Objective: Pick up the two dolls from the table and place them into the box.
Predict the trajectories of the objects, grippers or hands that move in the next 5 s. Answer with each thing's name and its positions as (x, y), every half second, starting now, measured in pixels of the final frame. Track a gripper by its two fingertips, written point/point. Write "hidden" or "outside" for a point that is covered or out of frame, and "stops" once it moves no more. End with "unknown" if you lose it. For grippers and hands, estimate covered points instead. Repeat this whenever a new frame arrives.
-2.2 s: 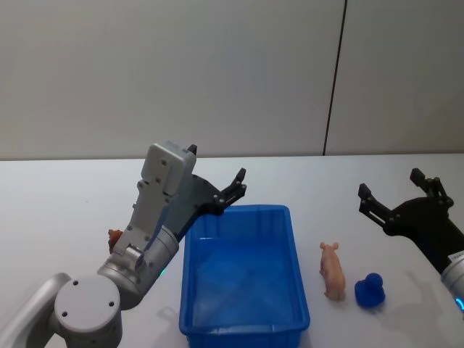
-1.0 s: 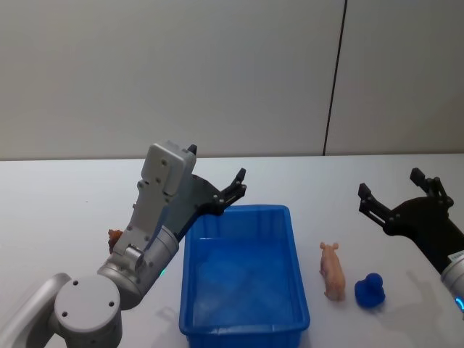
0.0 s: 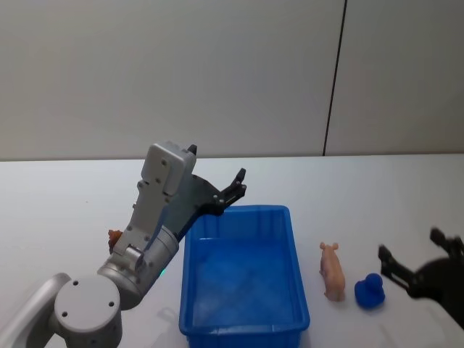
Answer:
blue rubber duck: (370, 291) (370, 291) (370, 291) (370, 291) (370, 291) (369, 290) (365, 289) (365, 262) (364, 235) (357, 209) (321, 194)
robot's right gripper: (382, 254)/(431, 237) (397, 306)/(445, 287) (383, 297)/(427, 277) (360, 290)/(401, 270) (344, 288)/(382, 268) (337, 290)/(374, 270) (342, 286)/(364, 274) (347, 281)/(364, 272) (352, 245)/(367, 237) (341, 197)/(353, 190) (302, 185)/(311, 179)

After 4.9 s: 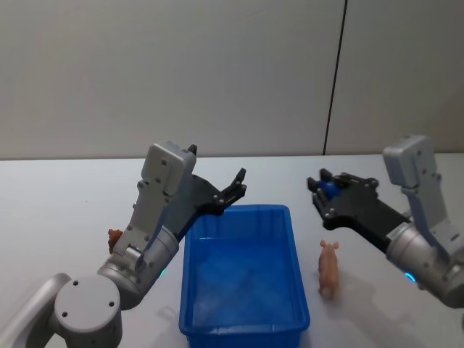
blue rubber duck: (331, 191) (287, 208) (257, 235) (272, 283) (276, 281) stops
robot's right gripper: (310, 184)/(319, 178) (264, 206)/(270, 200) (235, 233)/(245, 224) (223, 246)/(246, 224) (253, 229)/(285, 203) (304, 232)/(341, 211) (327, 247)/(366, 230) (321, 260)/(360, 245) (311, 270)/(350, 255) (302, 274)/(340, 260) (305, 274)/(335, 263)

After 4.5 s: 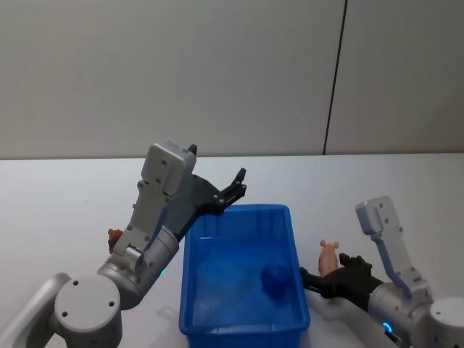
pink toy pig: (328, 270) (327, 266) (325, 262) (326, 234) (313, 199) (283, 204) (247, 254) (239, 278) (251, 284) stops
robot's left gripper: (195, 146)/(241, 170) (195, 146)/(241, 170) (195, 146)/(241, 170) (195, 146)/(241, 170) (195, 146)/(241, 170) (195, 146)/(241, 170) (195, 146)/(241, 170) (195, 146)/(241, 170) (195, 146)/(241, 170) (195, 147)/(241, 170) (167, 163)/(214, 183)
robot's right gripper: (302, 274)/(340, 260) (305, 274)/(335, 263) (312, 270)/(330, 263) (317, 241)/(332, 235) (305, 201)/(320, 192) (276, 194)/(291, 184) (257, 221)/(276, 206) (245, 250)/(276, 227) (265, 234)/(298, 211) (305, 217)/(343, 198) (351, 209)/(395, 196)

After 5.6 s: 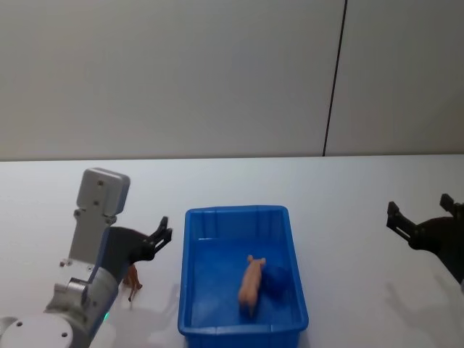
brown toy lion: (124, 259) (124, 259) (124, 259) (124, 258) (124, 257) (125, 257) (126, 244) (131, 228) (158, 200) (195, 194) (223, 208)
robot's left gripper: (112, 208)/(162, 219) (90, 232)/(141, 239) (91, 255)/(138, 257) (97, 252)/(140, 252) (102, 250)/(144, 250) (111, 251)/(140, 251) (116, 249)/(135, 249) (121, 223)/(141, 225) (150, 194)/(170, 197) (194, 189)/(212, 193) (224, 202)/(241, 207)
robot's right gripper: (392, 209)/(442, 201) (401, 209)/(452, 202) (404, 210)/(455, 203) stops

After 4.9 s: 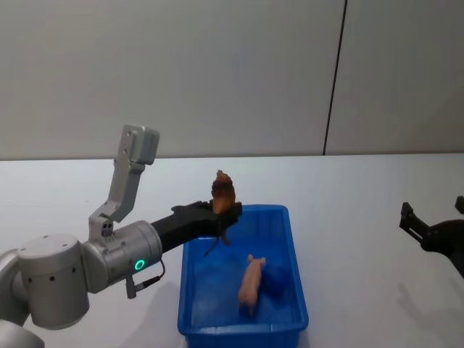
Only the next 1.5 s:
brown toy lion: (223, 202) (224, 232) (224, 261) (225, 278)
robot's left gripper: (220, 201)/(238, 205) (229, 205)/(252, 212) (224, 201)/(260, 212) (217, 175)/(254, 189)

